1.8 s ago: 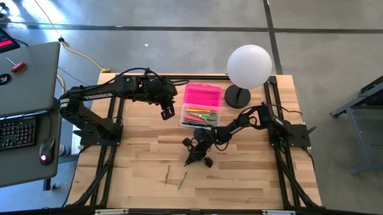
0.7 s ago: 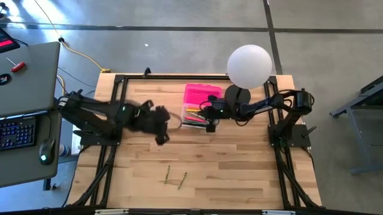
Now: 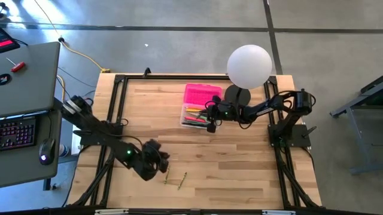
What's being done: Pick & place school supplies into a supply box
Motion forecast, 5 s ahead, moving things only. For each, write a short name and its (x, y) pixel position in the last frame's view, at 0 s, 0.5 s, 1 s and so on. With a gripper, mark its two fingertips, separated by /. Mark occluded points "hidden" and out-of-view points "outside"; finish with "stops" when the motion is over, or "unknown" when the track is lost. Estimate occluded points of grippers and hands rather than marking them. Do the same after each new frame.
robot's left gripper: (167, 153)/(170, 155) (169, 167)/(171, 169) (165, 172)/(165, 172) (161, 172)/(162, 173) (149, 166)/(150, 168) (156, 164)/(161, 169) (157, 168)/(162, 171) (163, 164)/(163, 164) (161, 161)/(165, 164) (164, 158)/(166, 159) (168, 155)/(170, 157)
robot's right gripper: (199, 114)/(199, 113) (198, 113)/(198, 112) (198, 113)/(198, 112) (198, 113)/(198, 112) (197, 112)/(197, 112) (195, 118)/(195, 117) (195, 118)/(195, 117) (195, 118)/(195, 117) (195, 118)/(195, 117) (195, 118)/(195, 117) (195, 122)/(195, 121)

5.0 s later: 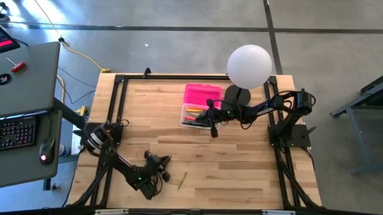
robot's left gripper: (168, 155)/(170, 157) (168, 155)/(170, 157) (173, 158)/(173, 159) (190, 144)/(191, 145) (205, 113)/(206, 115) (204, 116)/(205, 119) (210, 111)/(211, 114) (194, 125)/(194, 128) (181, 151)/(182, 155) (177, 160)/(177, 163) (175, 169)/(175, 172)
robot's right gripper: (195, 122)/(195, 121) (196, 125)/(196, 124) (199, 150)/(199, 150) (209, 169)/(208, 168) (222, 160)/(222, 159) (222, 162)/(222, 161) (213, 162)/(213, 161) (204, 171)/(203, 171) (191, 182)/(190, 181) (187, 180)/(186, 179) (185, 179)/(184, 179)

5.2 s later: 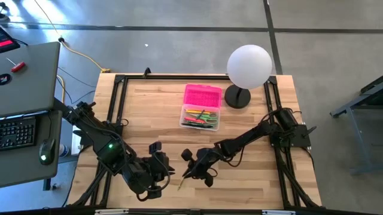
light green crayon: (182, 181) (182, 181) (182, 181) (182, 181) (182, 181) (182, 181) (183, 170) (180, 127) hidden hidden hidden
robot's left gripper: (174, 170)/(174, 173) (175, 170)/(175, 174) (175, 171)/(175, 174) (175, 171)/(175, 174) (176, 171)/(176, 175) (176, 171)/(176, 175) (176, 171)/(176, 175) (175, 172)/(175, 176) (176, 173)/(176, 176) (176, 172)/(176, 175) (180, 158)/(181, 161)
robot's right gripper: (184, 178)/(184, 178) (186, 184)/(183, 180) (184, 191)/(181, 188) (181, 186)/(177, 183) (183, 185)/(179, 183) (183, 185)/(183, 184) (183, 175)/(183, 175) (178, 134)/(178, 133) (188, 112)/(188, 112) (189, 113)/(189, 110) (197, 107)/(198, 103)

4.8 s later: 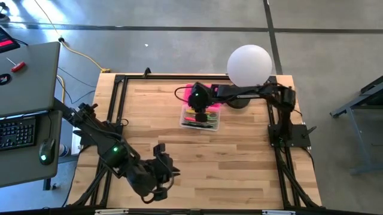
clear supply box with pink lid: (201, 107) (201, 107) (201, 107) (201, 107) (202, 110) (207, 124) (210, 133) stops
dark green crayon: hidden (200, 115) (200, 115) (200, 115) (201, 117) (206, 131) (208, 141) stops
light green crayon: (195, 116) (195, 116) (195, 116) (195, 116) (196, 119) (200, 132) (202, 142) stops
light green crayon: hidden (203, 118) (203, 118) (203, 118) (204, 121) (209, 135) (211, 145) stops
robot's left gripper: (180, 170)/(180, 174) (163, 131)/(165, 133) (153, 118)/(156, 119) (180, 103)/(181, 105) (170, 89)/(172, 89) (172, 93)/(173, 93) (182, 100)/(184, 101) (184, 108)/(185, 109) (186, 112)/(188, 113) stops
robot's right gripper: (192, 110)/(192, 107) (209, 118)/(209, 115) (216, 119)/(216, 118) (214, 121)/(214, 121) (208, 127)/(208, 127) (210, 145)/(210, 145) (215, 158)/(215, 158) (235, 126)/(235, 126) (238, 125)/(238, 125) (237, 122)/(237, 122) (234, 122)/(234, 122)

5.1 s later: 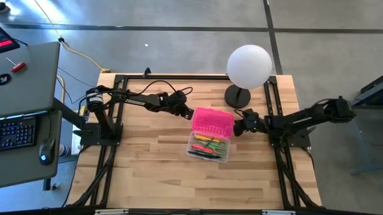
clear supply box with pink lid: (210, 135) (209, 136) (207, 136) (207, 141) (207, 148) (207, 157) (207, 167) stops
dark green crayon: (209, 143) (207, 144) (206, 144) (205, 149) (204, 156) (204, 164) (202, 174) stops
light green crayon: (203, 143) (201, 144) (200, 145) (199, 150) (199, 157) (198, 164) (196, 171) stops
light green crayon: (211, 147) (210, 148) (208, 149) (208, 153) (206, 160) (205, 168) (202, 178) stops
robot's left gripper: (188, 111)/(189, 112) (190, 110)/(192, 111) (191, 111)/(193, 112) (191, 118)/(193, 119) (190, 122)/(191, 124) (188, 130)/(190, 132) (188, 143)/(189, 146) (192, 168)/(192, 171) (187, 189)/(187, 192) (188, 189)/(188, 191) (185, 193)/(185, 195)
robot's right gripper: (234, 122)/(234, 122) (229, 120)/(229, 120) (228, 121)/(228, 121) (229, 124)/(229, 124) (230, 132)/(230, 132) (231, 141)/(231, 141) (231, 152)/(231, 152) (229, 143)/(229, 143) (230, 141)/(230, 141) (231, 148)/(231, 148) (230, 147)/(230, 147)

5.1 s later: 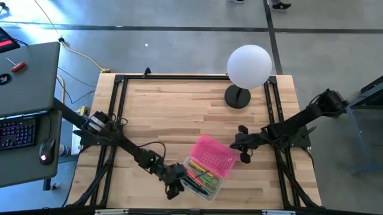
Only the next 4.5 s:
clear supply box with pink lid: (208, 167) (210, 164) (210, 162) (213, 158) (225, 146) (230, 141) (231, 140) (232, 140) (229, 139) (226, 138)
dark green crayon: (202, 174) (204, 170) (207, 165) (209, 161) hidden hidden hidden hidden hidden hidden
light green crayon: (197, 172) (199, 168) (201, 164) (203, 160) hidden hidden hidden hidden hidden hidden
light green crayon: (203, 179) (205, 175) (207, 171) (209, 168) hidden hidden hidden hidden hidden hidden
robot's left gripper: (184, 190)/(184, 192) (188, 181)/(189, 183) (189, 180)/(189, 182) (193, 170)/(193, 172) (201, 150)/(202, 151) (209, 148)/(210, 150) (213, 139)/(214, 141) (212, 139)/(213, 141) (215, 138)/(216, 140) (217, 136)/(218, 138)
robot's right gripper: (230, 148)/(230, 148) (227, 147)/(227, 147) (224, 146)/(224, 146) (223, 154)/(223, 154) (224, 154)/(224, 154) (224, 154)/(224, 154) (230, 150)/(230, 150) (228, 149)/(228, 149) (233, 144)/(233, 144) (226, 142)/(226, 142)

